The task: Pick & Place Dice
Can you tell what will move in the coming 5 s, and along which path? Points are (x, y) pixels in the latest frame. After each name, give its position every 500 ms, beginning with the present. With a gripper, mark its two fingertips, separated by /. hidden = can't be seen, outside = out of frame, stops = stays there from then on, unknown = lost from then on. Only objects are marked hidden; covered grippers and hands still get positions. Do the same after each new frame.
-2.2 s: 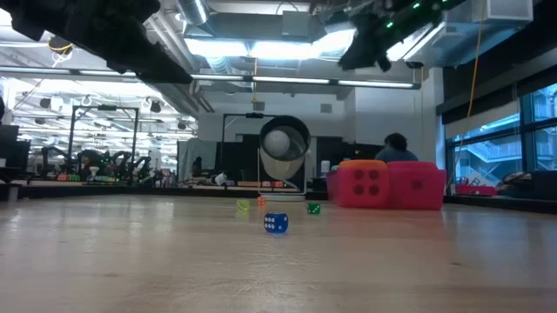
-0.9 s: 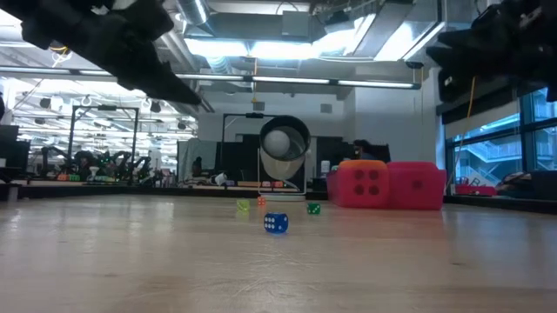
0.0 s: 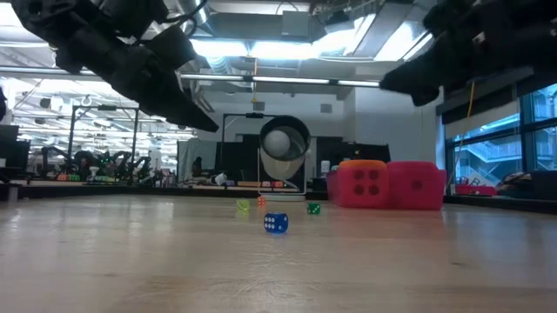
small yellow-green die: (243, 205) (243, 205) (243, 205) (243, 205) (243, 205) (243, 205) (243, 205) (246, 186) (245, 144) (239, 96) (234, 58)
robot's left gripper: (217, 129)/(213, 126) (224, 164)/(219, 163) (235, 180)/(230, 182) (243, 203)/(238, 205) (244, 207)/(239, 208) (243, 207)/(240, 209) (241, 208)/(240, 209) (244, 199)/(243, 199) (244, 114)/(243, 113) (235, 69)/(234, 69) (234, 54)/(233, 55)
robot's right gripper: (385, 78)/(379, 85) (345, 117)/(342, 122) (315, 133)/(313, 135) (315, 133)/(313, 135) (315, 134)/(313, 137) (315, 134)/(313, 137) (316, 134)/(314, 137) (316, 135)/(314, 137) (311, 124)/(310, 128) (295, 62)/(293, 76) (265, 59)/(261, 75)

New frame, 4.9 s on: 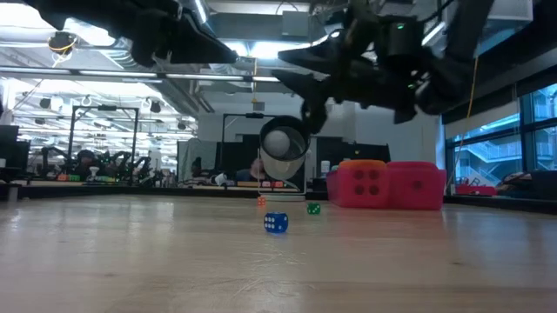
small yellow-green die: (234, 57) (232, 61) (229, 65) (227, 68) (227, 70) (229, 76) stops
robot's left gripper: (234, 55)/(234, 56) (228, 59)/(228, 60) (228, 60)/(228, 62) (227, 65)/(226, 66) (227, 71)/(227, 72) (230, 71)/(230, 73) (229, 73)/(229, 75) (229, 76)/(228, 77) (227, 74)/(227, 76) stops
robot's right gripper: (277, 56)/(272, 72) (246, 44)/(237, 70) (237, 52)/(230, 82) (232, 49)/(226, 78) (227, 44)/(221, 75) (222, 52)/(218, 82) (222, 56)/(218, 80) (222, 60)/(219, 79) (221, 63)/(220, 75) stops

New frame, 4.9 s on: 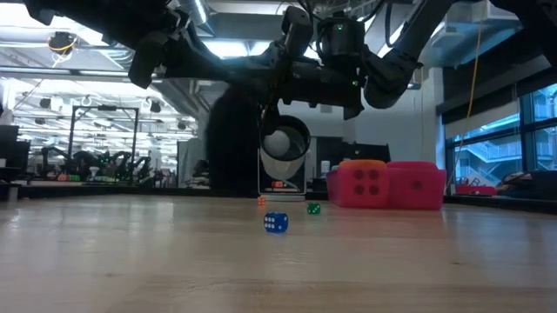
small yellow-green die: (226, 74) (226, 74) (231, 68) (249, 51) (290, 47) (337, 67) (374, 89) (379, 103) (383, 108) (374, 132) hidden
robot's left gripper: (228, 71)/(227, 75) (227, 71)/(227, 77) (225, 59)/(224, 67) (211, 43)/(209, 46) (202, 54)/(200, 56) (185, 52)/(182, 49) (191, 57)/(186, 51) (187, 89)/(184, 83) stops
robot's right gripper: (222, 64)/(220, 71) (224, 65)/(222, 72) (228, 62)/(226, 69) (242, 42)/(241, 48) (285, 47)/(286, 51) (336, 62)/(337, 65) (369, 86)/(370, 87) (373, 102)/(375, 103) (378, 107)/(380, 108) (370, 134)/(372, 135) (371, 164)/(373, 164)

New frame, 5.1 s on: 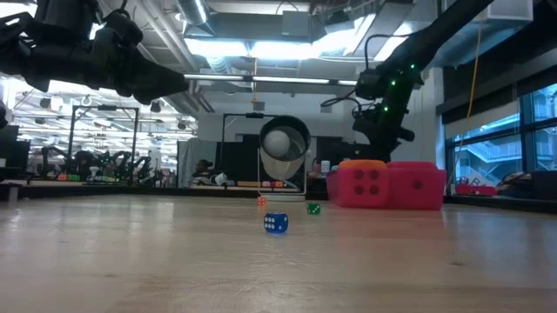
robot's left gripper: (188, 87)/(185, 81) (188, 88)/(184, 82) (188, 88)/(184, 82) (188, 88)/(184, 82) (188, 88)/(184, 82) (188, 89)/(184, 83) (186, 99)/(184, 95) (184, 105)/(185, 101) (185, 102)/(186, 96) (190, 106)/(188, 100) (199, 129)/(197, 125)
robot's right gripper: (373, 166)/(375, 166) (377, 175)/(380, 175) (380, 188)/(383, 188) (379, 188)/(382, 188) (375, 187)/(383, 187) (371, 179)/(380, 180) (364, 132)/(372, 134) (366, 57)/(369, 67) (377, 5)/(370, 21) (349, 32)/(343, 49) outside/(347, 2)

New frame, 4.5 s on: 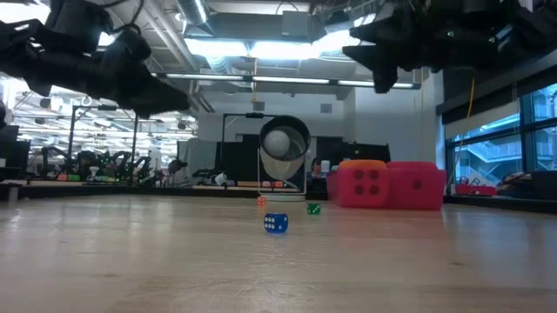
small orange die: (261, 201) (261, 201) (261, 201) (261, 201) (261, 201) (261, 201) (261, 201) (261, 201) (270, 201) (291, 200) (311, 199)
robot's left gripper: (190, 106)/(188, 100) (199, 129)/(197, 125) (217, 142)/(217, 139) (235, 160)/(235, 159) (251, 170)/(251, 170) (263, 191)/(263, 193) (260, 193)/(261, 196) stops
robot's right gripper: (349, 32)/(343, 49) outside/(347, 2) (413, 22)/(400, 36) (393, 60)/(385, 70) (390, 79)/(383, 91) stops

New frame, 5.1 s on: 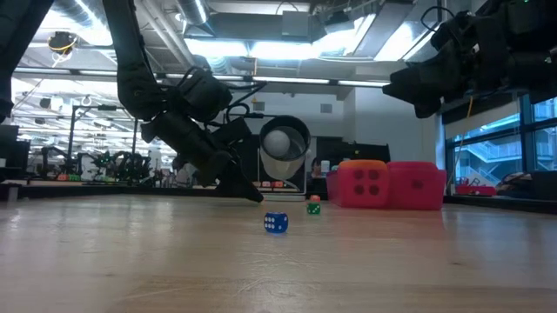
small orange die: (315, 199) hidden hidden hidden hidden (328, 202) stops
white spotlight lamp: (284, 156) (284, 156) (284, 156) (284, 156) (280, 156) (273, 156) stops
robot's left gripper: (260, 196)/(260, 196) (276, 182)/(276, 182) (304, 177)/(305, 178) (327, 193)/(330, 196) (326, 187)/(330, 190) (326, 170)/(331, 174) (332, 174)/(335, 176) (296, 153)/(295, 151) (247, 90)/(245, 88) (223, 81)/(220, 79) (223, 81)/(220, 79)
robot's right gripper: (389, 78)/(382, 89) (387, 81)/(381, 91) (387, 81)/(381, 91) (388, 82)/(382, 93) (388, 84)/(382, 94) (388, 84)/(382, 95) (388, 86)/(382, 96) (370, 92)/(368, 101) (337, 130)/(336, 129) (309, 149)/(309, 149) (317, 172)/(317, 172)

